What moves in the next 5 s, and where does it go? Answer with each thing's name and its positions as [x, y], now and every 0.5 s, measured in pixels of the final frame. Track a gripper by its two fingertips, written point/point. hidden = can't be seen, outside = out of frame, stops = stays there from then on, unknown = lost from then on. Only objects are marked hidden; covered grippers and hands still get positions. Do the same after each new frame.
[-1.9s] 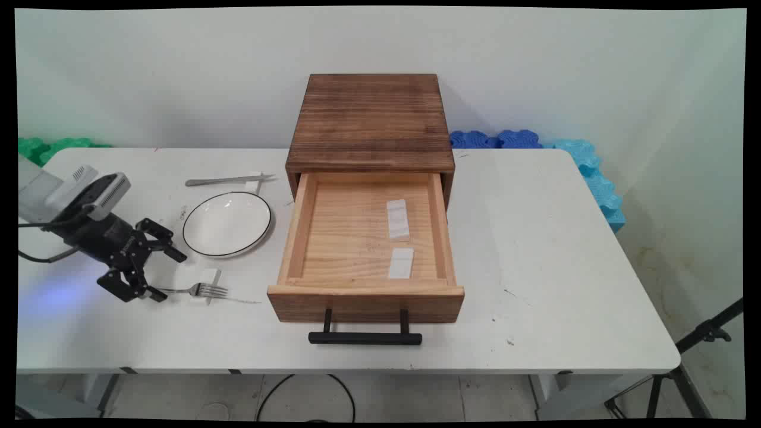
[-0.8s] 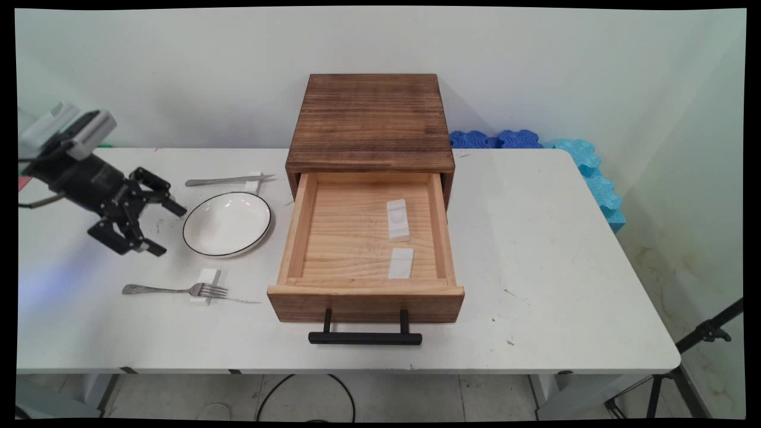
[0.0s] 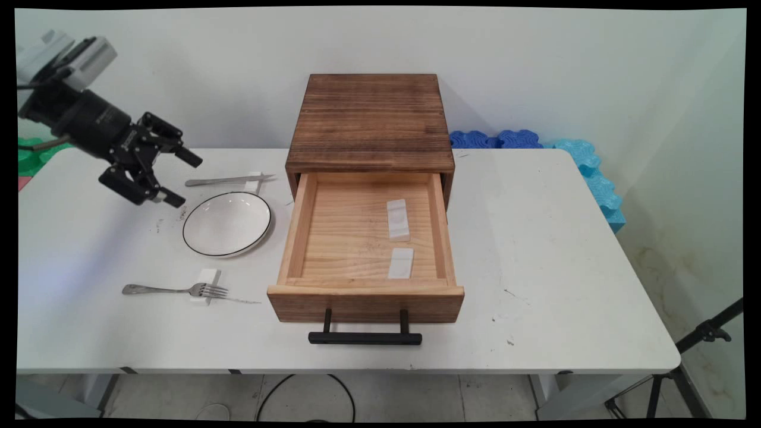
black robot gripper: [182, 203]/[200, 163] [196, 182]/[212, 142] [200, 176]/[214, 136] [206, 169]/[217, 130] [213, 166]/[221, 128] [219, 164]/[224, 128] [221, 169]/[225, 136] [222, 175]/[226, 144] [221, 182]/[226, 151] [221, 185]/[227, 155] [222, 186]/[229, 159]

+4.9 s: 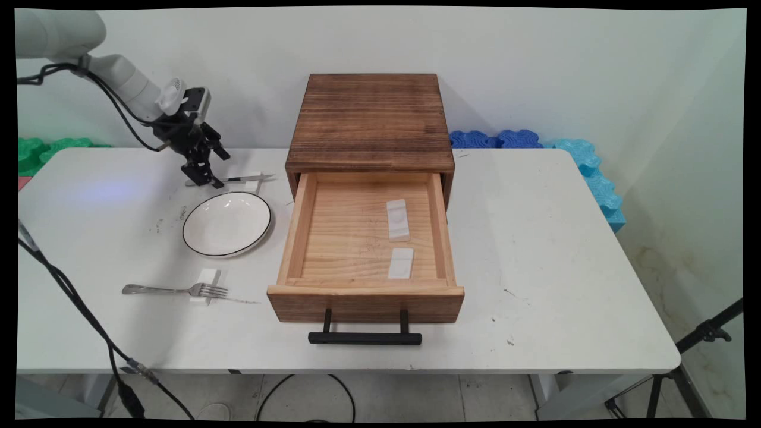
silver table knife: [230, 180] [230, 180] [230, 178] [230, 178] [225, 174] [214, 166] [199, 159] [185, 156] [182, 159] [196, 165] [225, 172]
black robot gripper: [221, 187]/[228, 157] [226, 184]/[231, 165] [228, 181]/[232, 173] [227, 181]/[231, 176] [223, 176]/[227, 171] [213, 169]/[217, 164] [198, 162]/[204, 157] [184, 160]/[191, 154] [180, 162]/[187, 156] [192, 169]/[199, 162] [221, 177]/[230, 170]

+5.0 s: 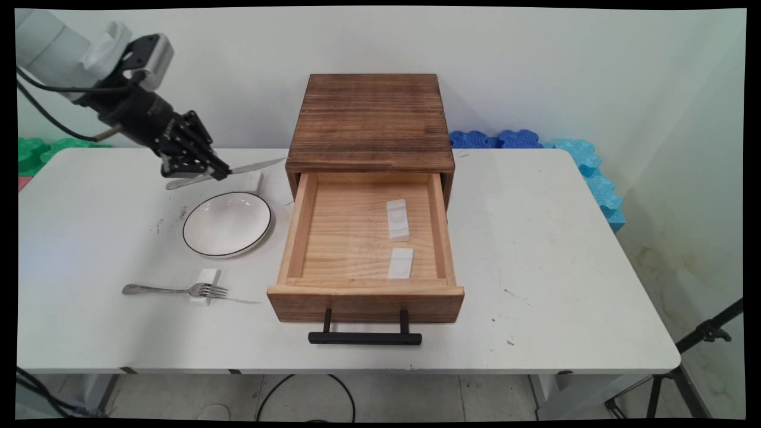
silver table knife: [225, 172] [262, 175] [300, 177] [333, 179] [355, 183] [368, 190] [375, 197] [378, 203] [380, 211] [380, 218] [377, 226]
black robot gripper: [221, 177]/[230, 170] [258, 180]/[265, 173] [294, 183]/[301, 175] [328, 185]/[333, 178] [351, 188]/[355, 182] [365, 195]/[369, 188] [373, 201]/[375, 194] [376, 208]/[378, 201] [378, 215]/[380, 208] [380, 223]/[382, 213] [380, 231]/[383, 215]

